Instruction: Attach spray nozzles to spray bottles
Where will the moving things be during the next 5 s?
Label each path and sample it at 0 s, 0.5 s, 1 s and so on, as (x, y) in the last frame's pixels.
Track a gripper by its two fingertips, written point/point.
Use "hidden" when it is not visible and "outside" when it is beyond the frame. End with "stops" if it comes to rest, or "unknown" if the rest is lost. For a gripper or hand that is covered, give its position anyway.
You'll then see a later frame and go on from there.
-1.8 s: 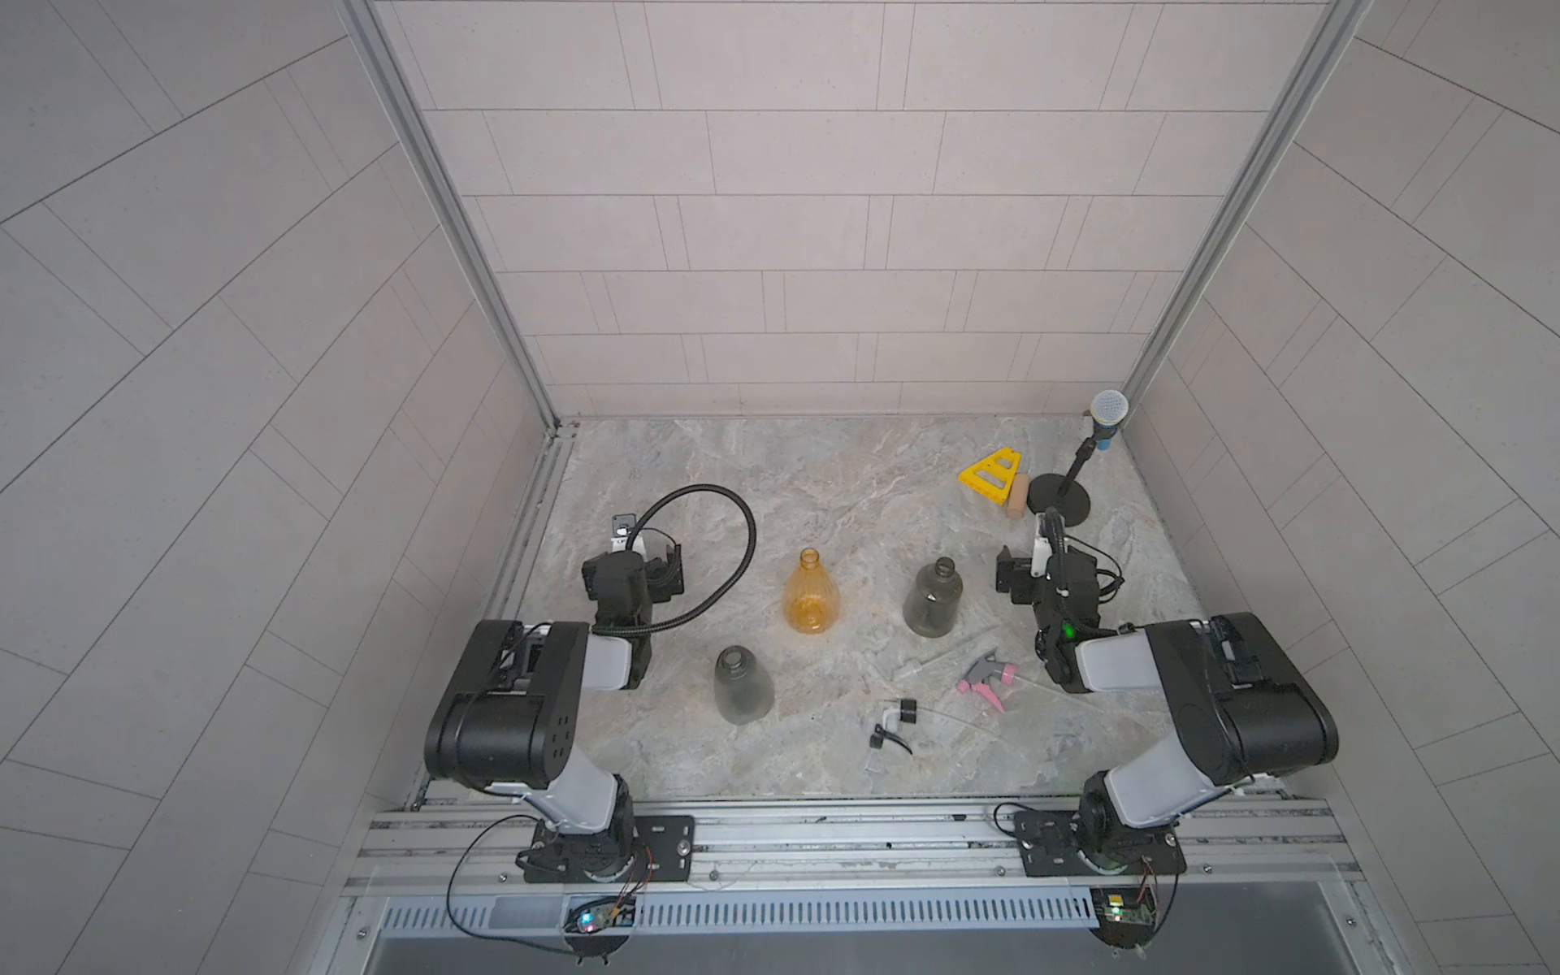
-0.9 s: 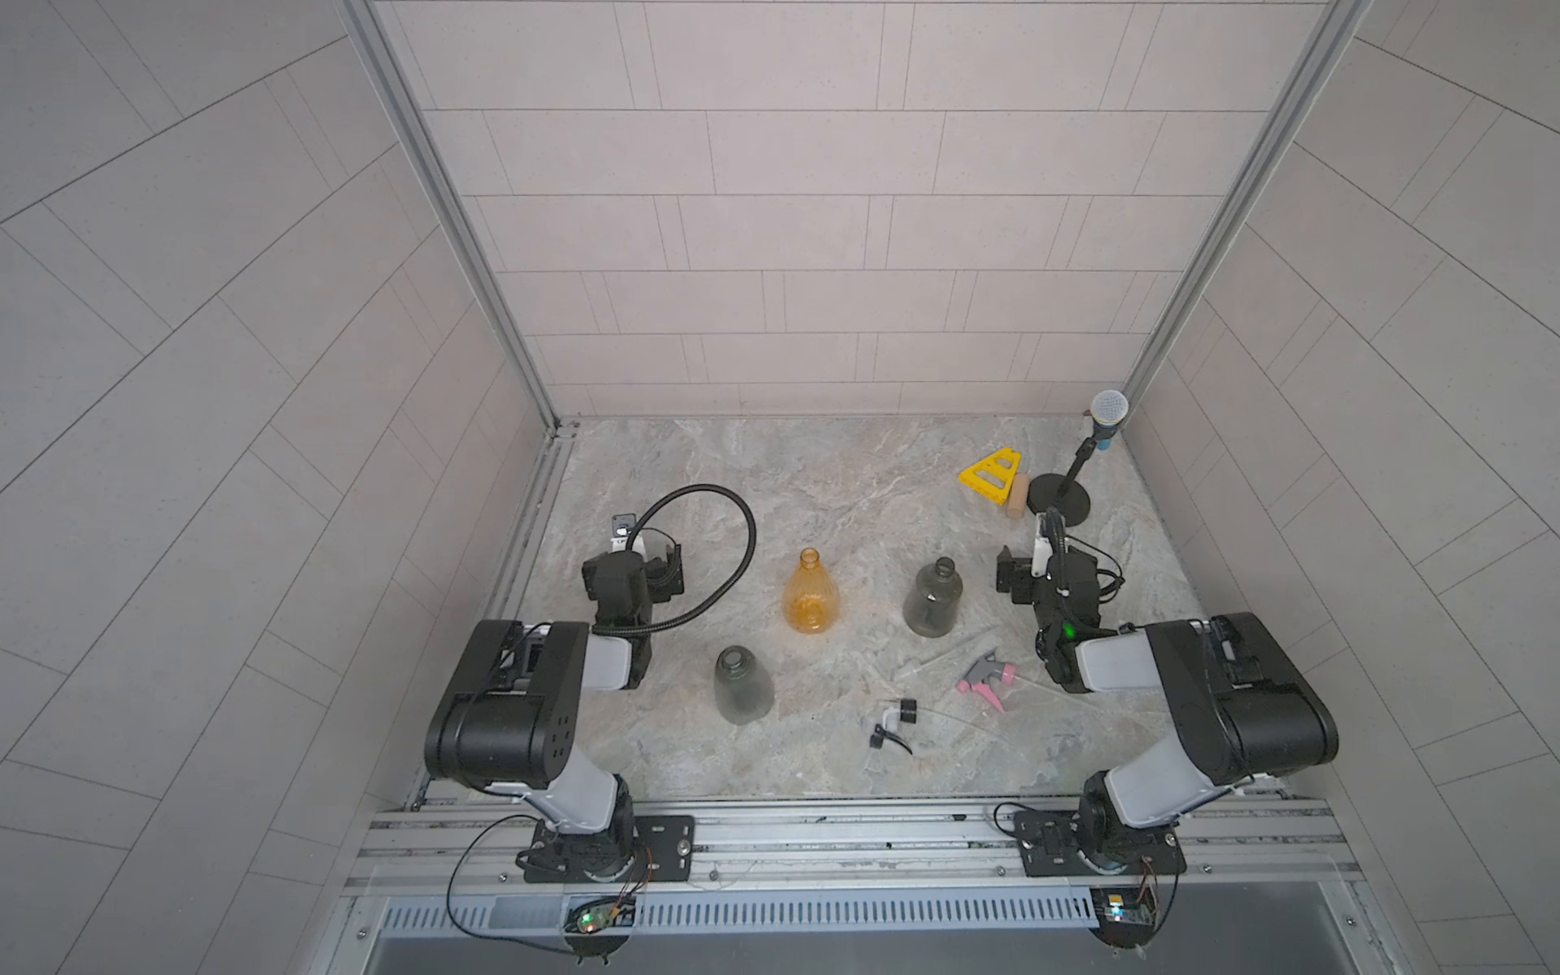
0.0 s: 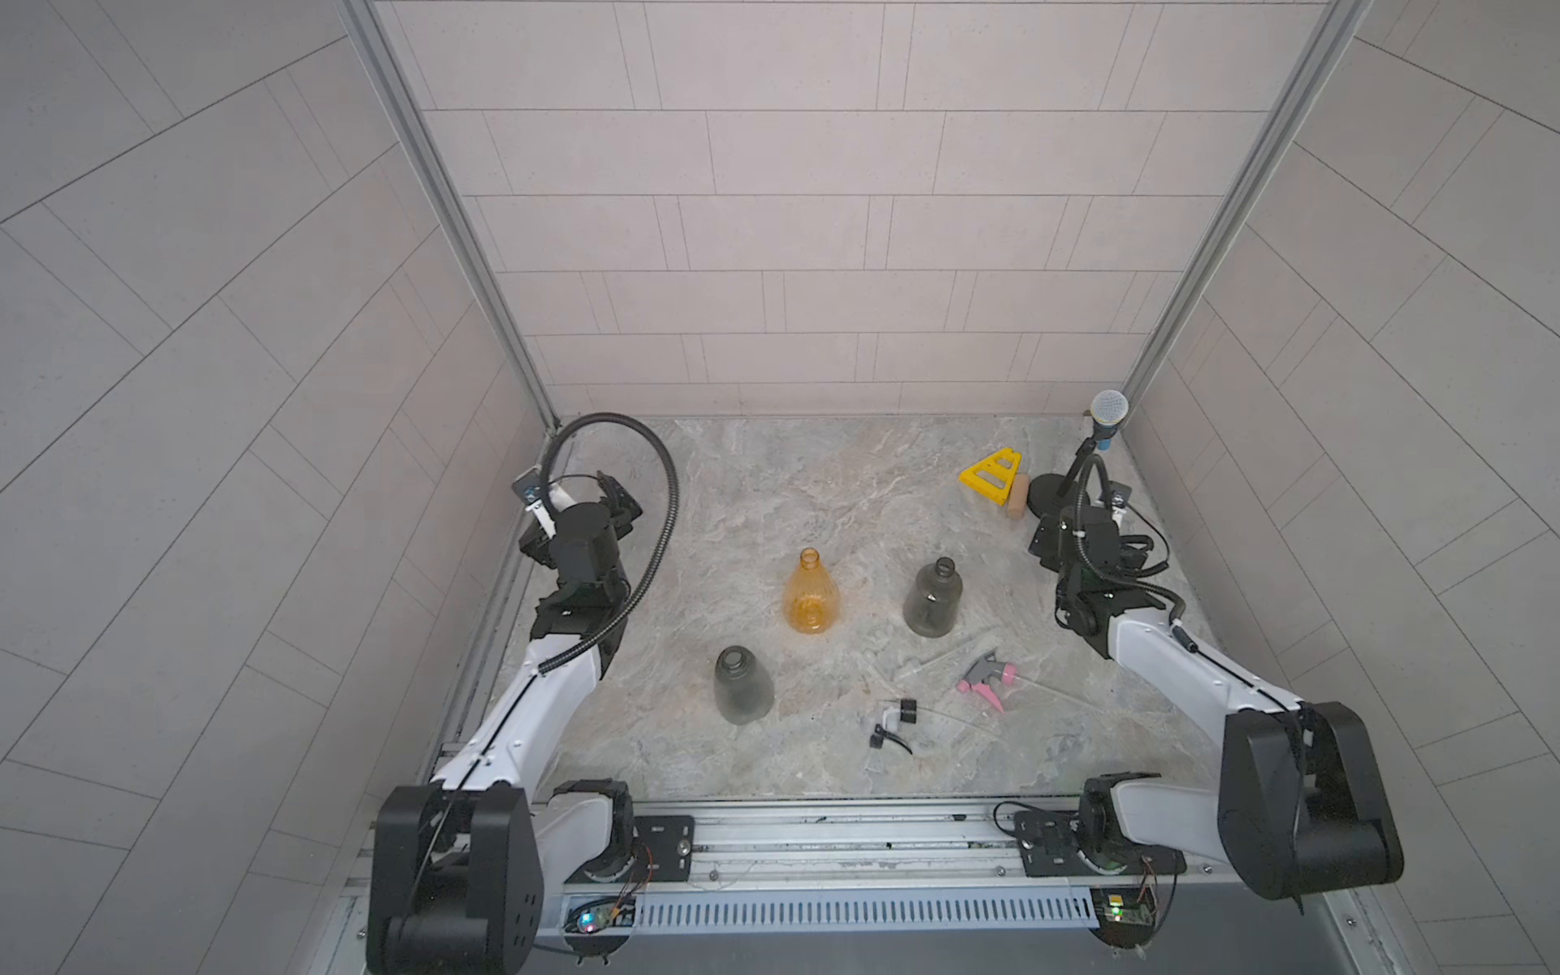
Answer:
translucent gray bottle: (743, 685) (743, 685) (743, 685) (743, 685) (743, 685) (743, 685) (743, 685) (743, 685) (770, 673) (803, 658) (836, 643)
left gripper: (607, 475)/(551, 497) (612, 460)/(574, 474) (621, 457)/(596, 463) (641, 500)/(615, 501) (656, 531)/(629, 529) (658, 537)/(631, 533) (658, 541)/(631, 534) (658, 541)/(631, 534) (674, 535)/(642, 530) (694, 527)/(656, 526) (714, 519)/(670, 522)
right gripper: (1036, 529)/(1102, 524) (1022, 492)/(1075, 496) (983, 493)/(1022, 495) (841, 643)/(868, 604) (736, 726)/(758, 665) (718, 710)/(754, 663) (716, 705)/(753, 665) (719, 702)/(751, 669) (747, 687)/(780, 655) (782, 669)/(817, 636) (817, 651)/(853, 617)

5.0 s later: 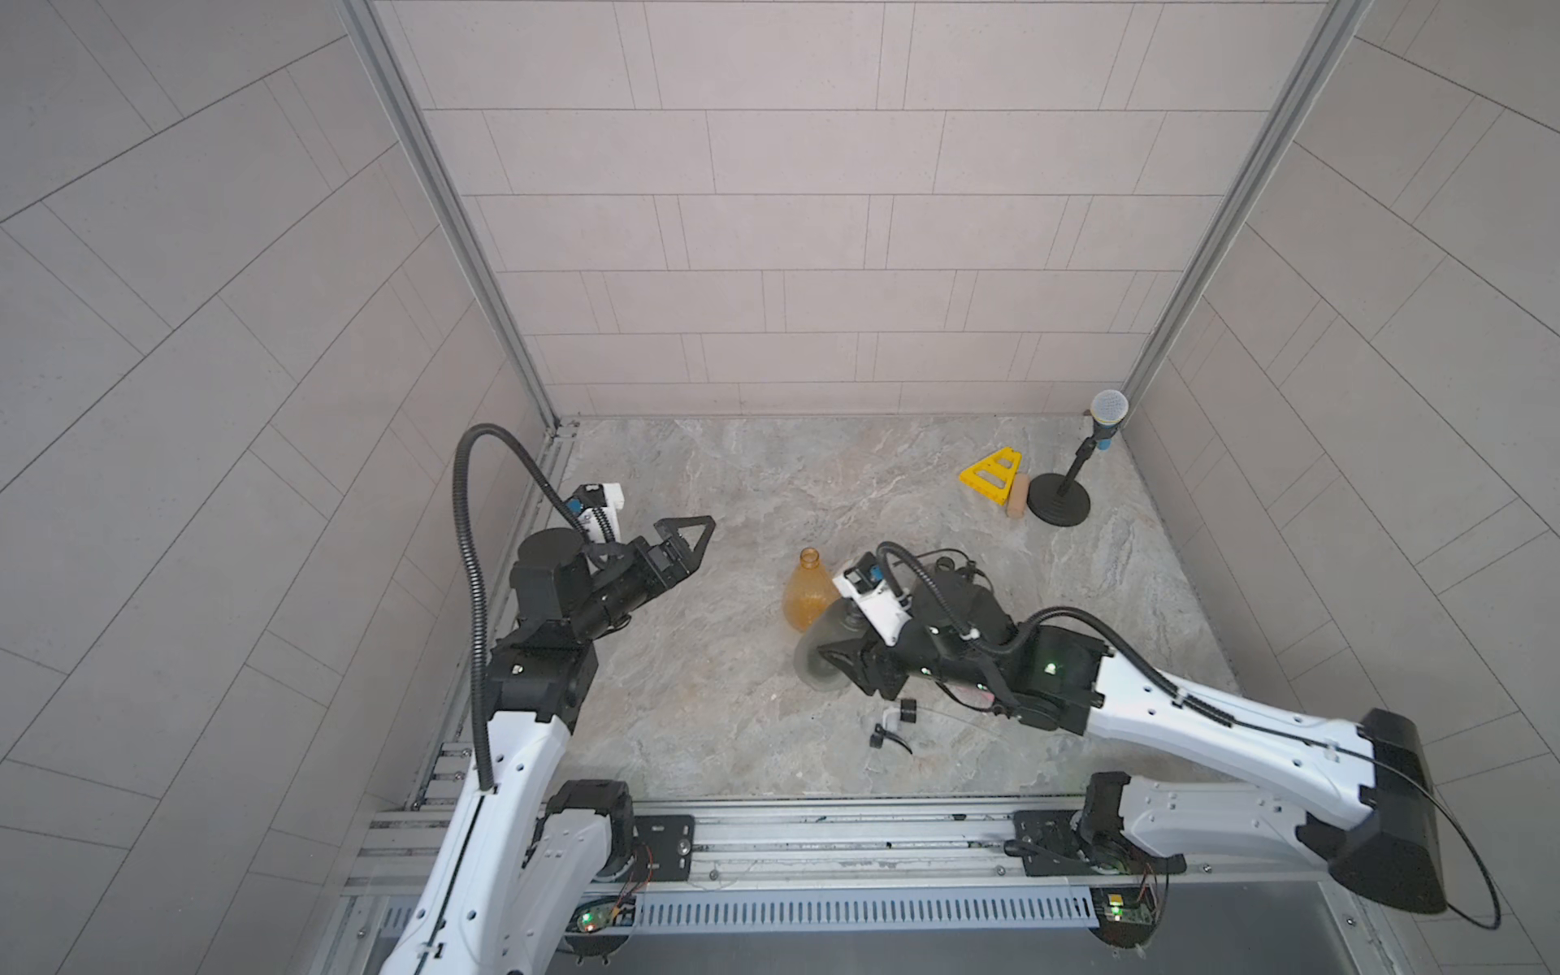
translucent gray bottle: (836, 643) (851, 642) (865, 641) (834, 633) (809, 626) (806, 625) (803, 625) (771, 634) (751, 624) (742, 622) (735, 623)
left gripper: (714, 519)/(670, 522) (759, 587)/(736, 569) (804, 656)/(802, 617) (815, 677)/(807, 630) (824, 695)/(811, 642) (824, 696)/(809, 648) (824, 698)/(804, 654) (800, 702)/(782, 648) (787, 681)/(760, 630) (780, 674)/(749, 627) (773, 672)/(740, 628)
right gripper: (817, 651)/(853, 617) (838, 647)/(870, 614) (860, 643)/(887, 612) (828, 642)/(853, 608) (801, 641)/(826, 604) (796, 641)/(823, 602) (793, 636)/(820, 585) (937, 592)/(971, 543) (941, 688)/(976, 659) (922, 717)/(955, 694) (909, 721)/(940, 700)

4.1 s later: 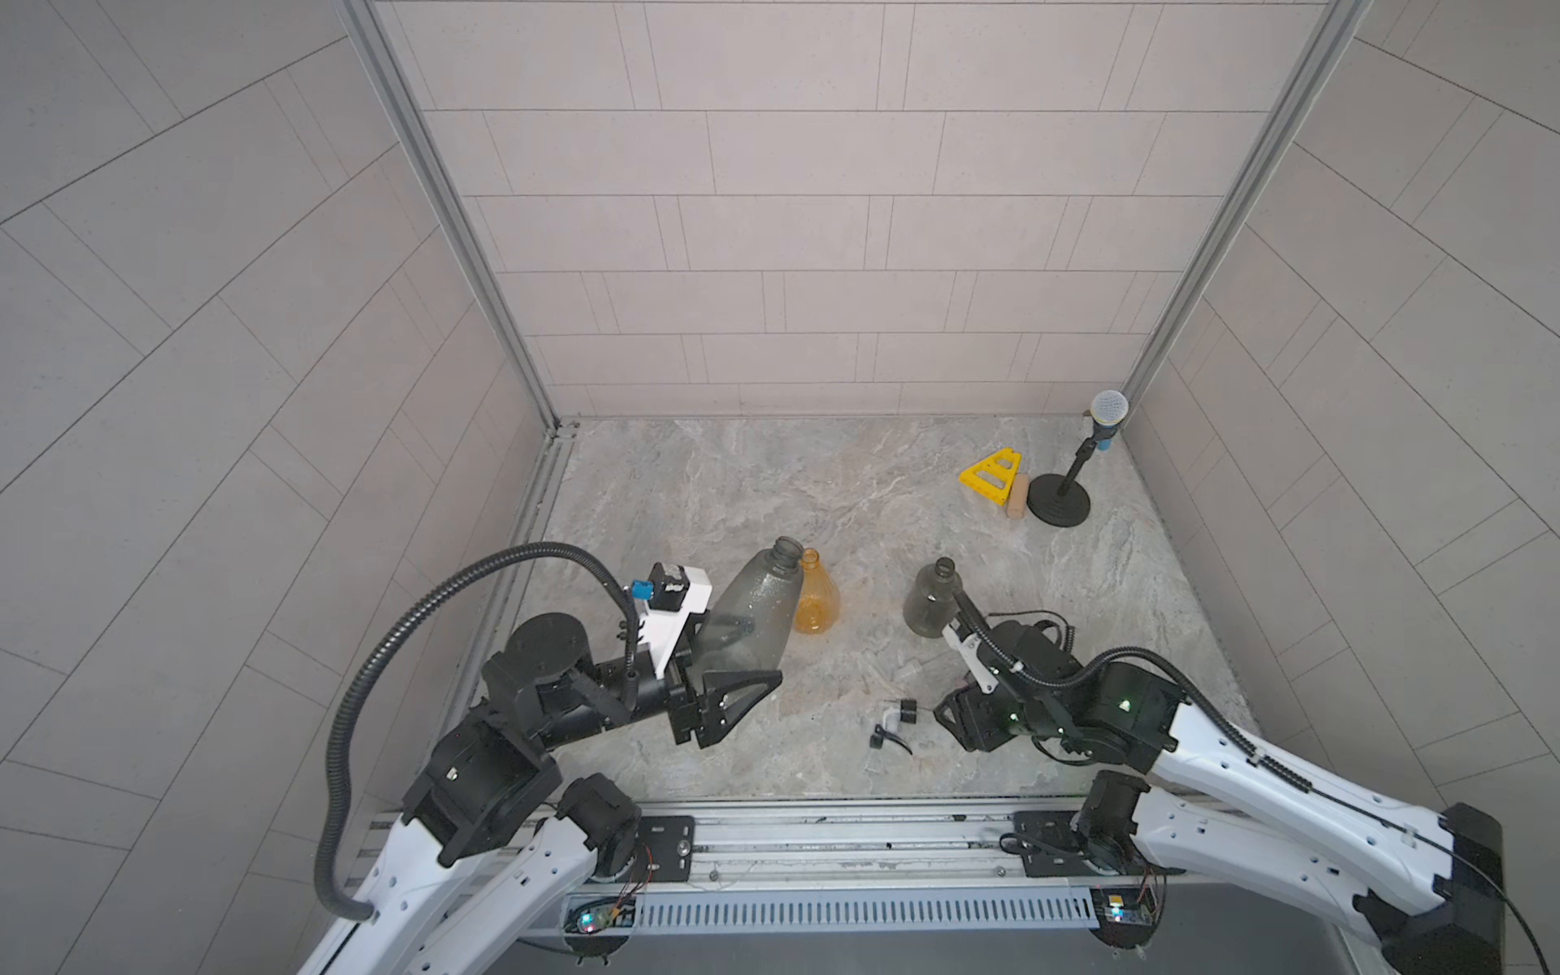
translucent gray bottle: (748, 622) (741, 622) (734, 623) (726, 624) (725, 622) (722, 622) (717, 624) stops
white and black spray nozzle: (895, 721) (892, 724) (890, 726) (887, 729) (870, 723) (860, 720) (860, 721) (860, 721) (859, 722) (851, 723) (843, 725)
left gripper: (785, 675)/(756, 626) (778, 674)/(747, 627) (772, 672)/(738, 628) (765, 670)/(729, 629) (764, 669)/(726, 627) (762, 669)/(722, 627) (758, 670)/(717, 629) stops
right gripper: (934, 714)/(968, 690) (920, 718)/(952, 695) (906, 722)/(937, 701) (892, 726)/(921, 707) (875, 719)/(903, 701) (869, 705)/(898, 687) (877, 682)/(912, 663) (890, 693)/(921, 672) (895, 705)/(923, 682) (870, 720)/(893, 693) (852, 724)/(872, 696)

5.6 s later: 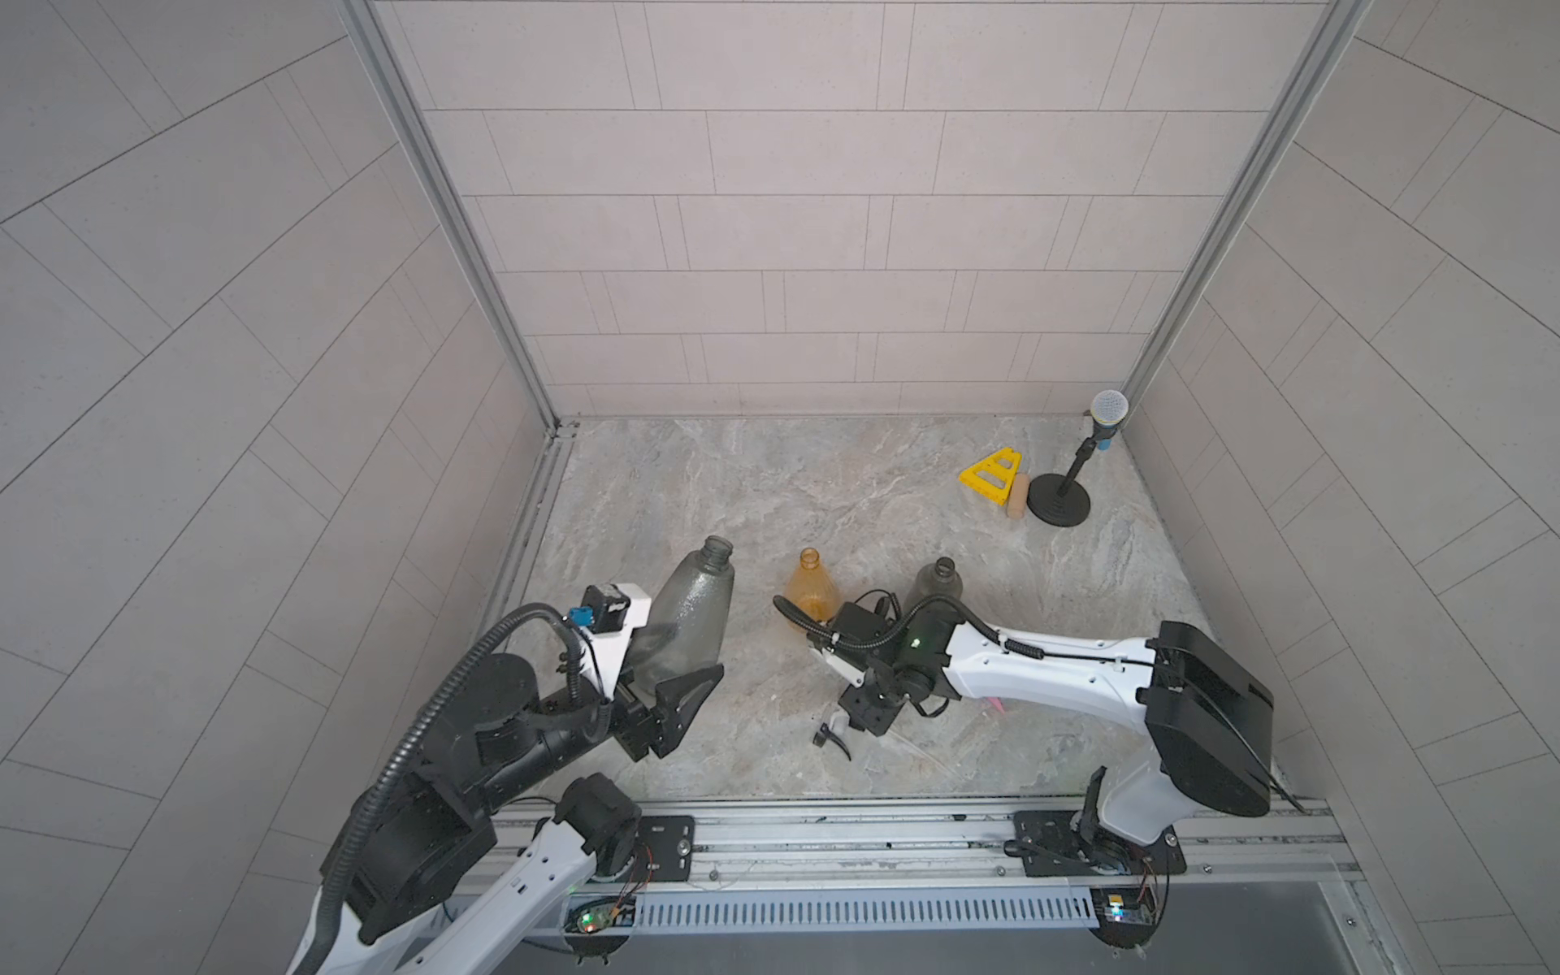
translucent gray bottle: (682, 622) (661, 614) (648, 609) (648, 610) (649, 612) (653, 614) (668, 613) (694, 617) (732, 632) (758, 641) (757, 642)
white and black spray nozzle: (838, 726) (838, 726) (836, 729) (836, 729) (835, 724) (848, 700) (882, 657) (916, 593) (932, 520) (934, 461) (904, 445)
left gripper: (724, 665)/(678, 629) (702, 658)/(651, 626) (692, 653)/(639, 624) (692, 653)/(639, 624) (692, 654)/(639, 624) (695, 656)/(644, 625) (711, 655)/(664, 620) (739, 661)/(696, 621) (771, 685)/(739, 635) (790, 702)/(770, 643) (789, 705)/(773, 644)
right gripper: (841, 709)/(863, 685) (836, 729)/(858, 702) (831, 736)/(848, 712) (831, 734)/(843, 717) (832, 729)/(843, 715) (850, 706)/(860, 693) (881, 666)/(892, 653) (906, 605)/(920, 586) (923, 529)/(936, 500) (929, 463)/(941, 429) (898, 453)/(911, 413)

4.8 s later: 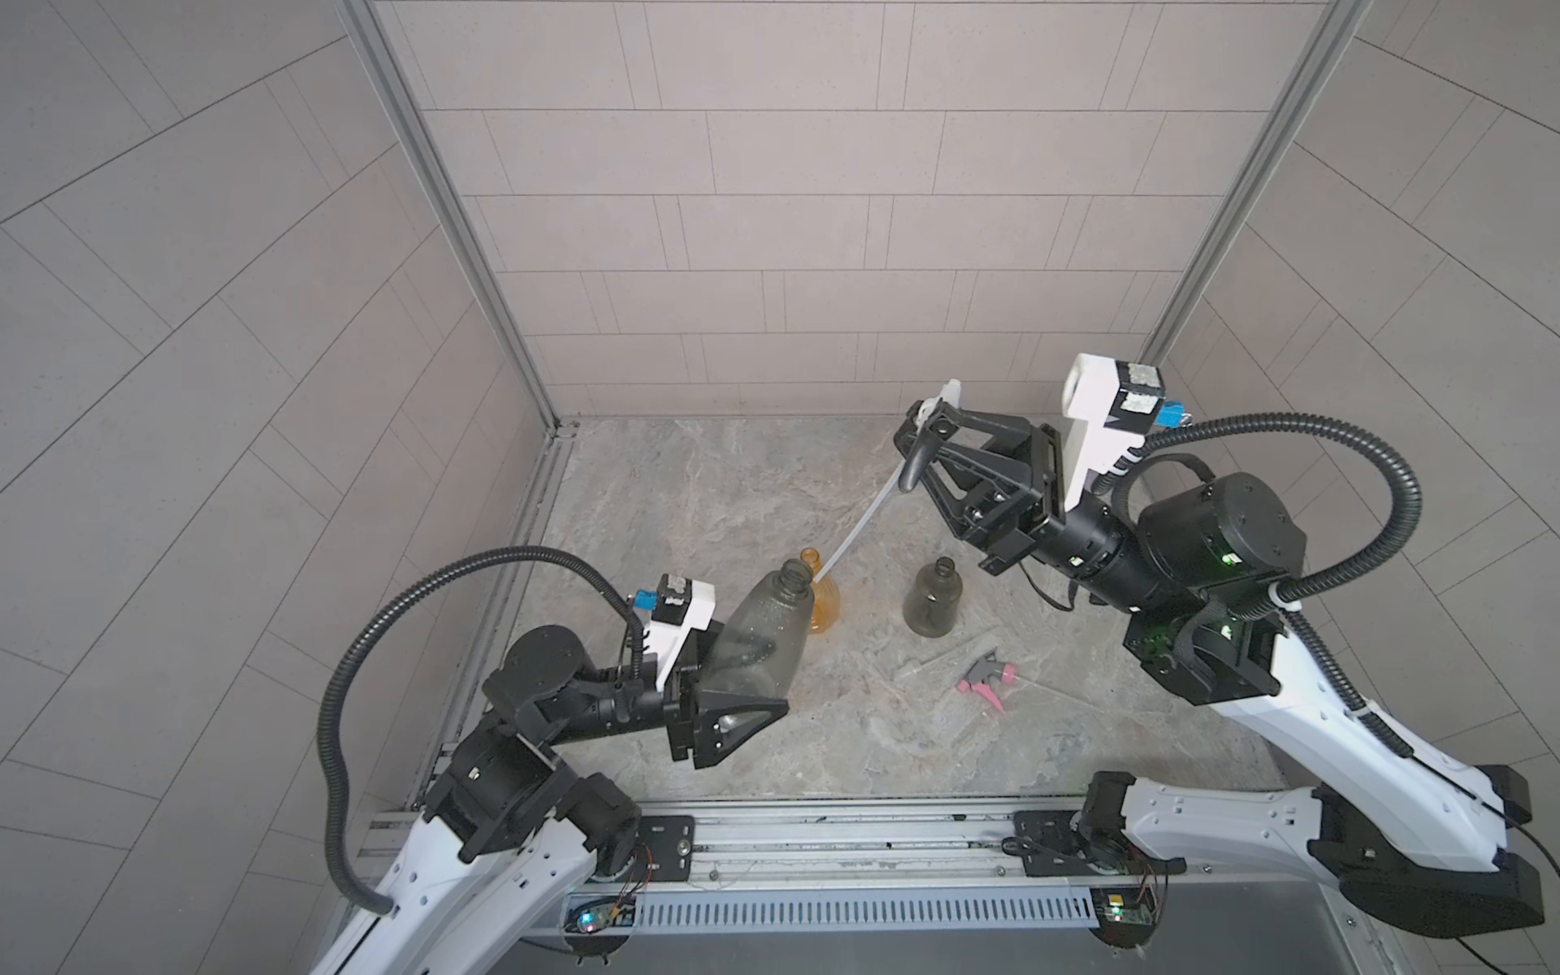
translucent gray bottle: (758, 641) (756, 643) (754, 624) (755, 607) (756, 602) (756, 604) (758, 608) (750, 602) (746, 600) (746, 598) (736, 592)
white and black spray nozzle: (919, 446) (880, 444) (826, 496) (804, 513) (795, 505) (795, 507) (799, 523) (805, 523) (811, 524) (812, 524) (794, 505)
left gripper: (790, 704)/(773, 643) (788, 706)/(773, 646) (791, 687)/(773, 630) (794, 673)/(773, 617) (795, 668)/(773, 612) (795, 672)/(773, 616) (797, 677)/(777, 619) (791, 670)/(770, 613) (790, 664)/(766, 608) (788, 659)/(763, 603) (782, 643)/(750, 589)
right gripper: (914, 453)/(926, 414) (873, 451)/(888, 410) (824, 507)/(837, 470) (806, 527)/(818, 491) (797, 519)/(809, 483) (795, 521)/(807, 485) (795, 537)/(809, 501) (785, 553)/(815, 512) (779, 587)/(820, 520) (797, 589)/(829, 522) (826, 596)/(847, 526)

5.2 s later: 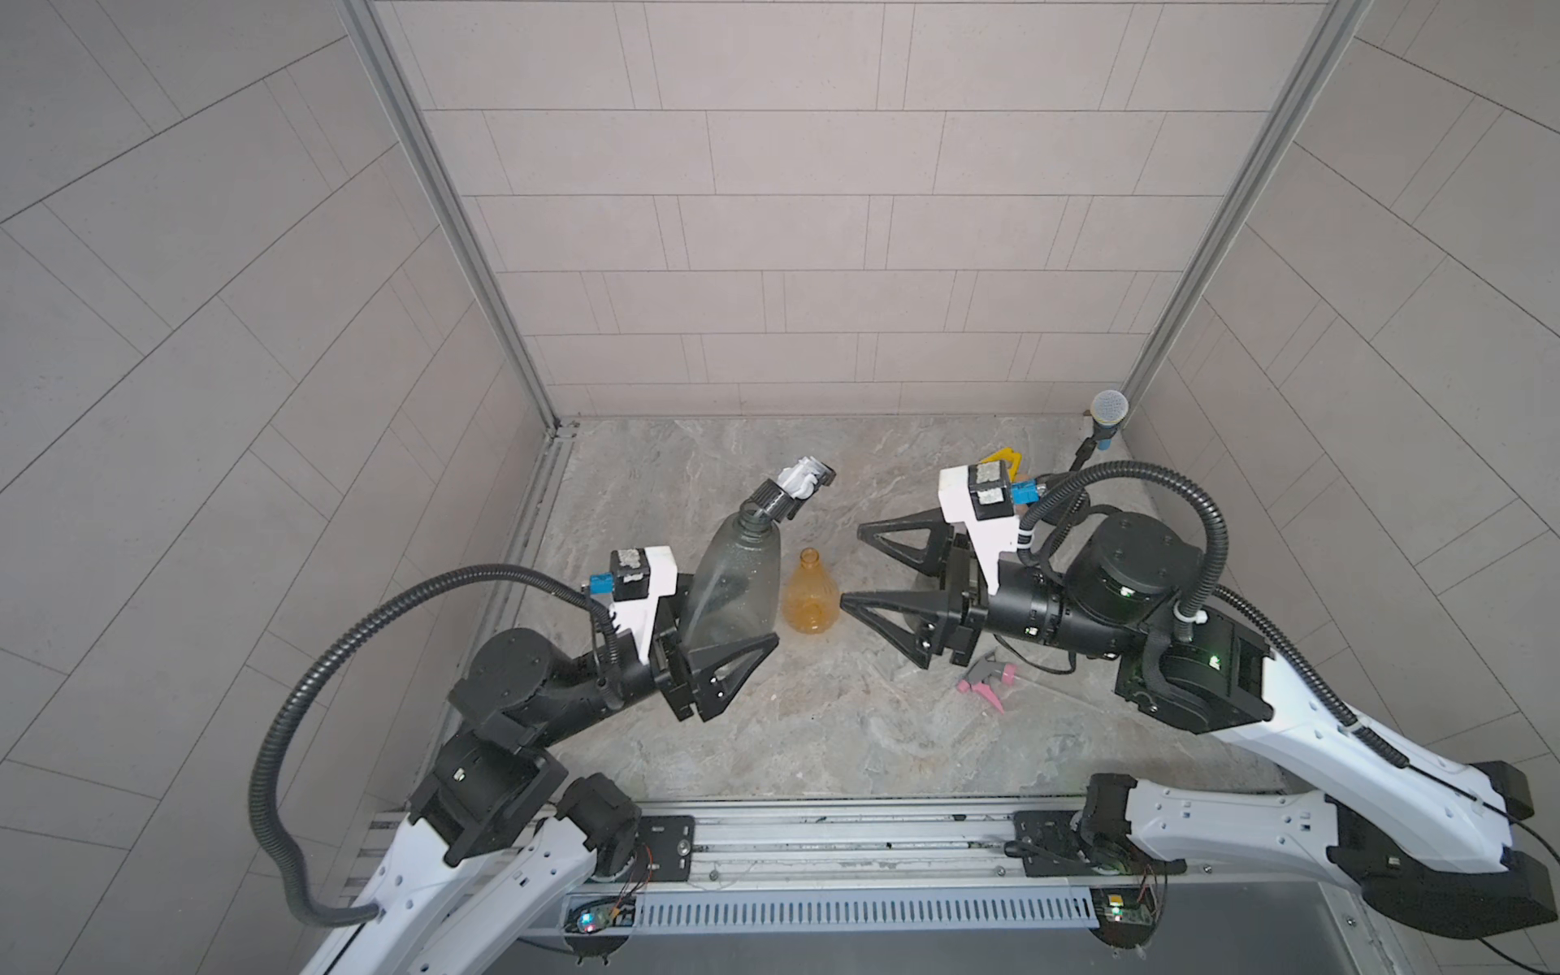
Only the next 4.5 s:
translucent gray bottle: (731, 590) (739, 612) (743, 619) (751, 623) (761, 634) (766, 637) (770, 638) (771, 637) (762, 626) (739, 595)
white and black spray nozzle: (785, 495) (807, 523) (812, 529) (831, 535) (850, 552) (851, 558) (848, 561) (844, 561) (837, 551) (787, 500)
left gripper: (780, 636)/(743, 583) (782, 669)/(758, 607) (784, 677)/(762, 614) (789, 678)/(765, 618) (792, 687)/(769, 627) (794, 691)/(772, 630) (796, 693)/(774, 632) (796, 693)/(774, 632) (793, 682)/(767, 621) (784, 643)/(746, 588)
right gripper: (838, 600)/(856, 529) (838, 543)/(858, 466) (823, 539)/(833, 487) (838, 545)/(850, 512) (855, 560)/(867, 532) (855, 566)/(867, 539) (851, 570)/(863, 541) (845, 580)/(859, 545) (827, 617)/(852, 552) (865, 614)/(878, 534)

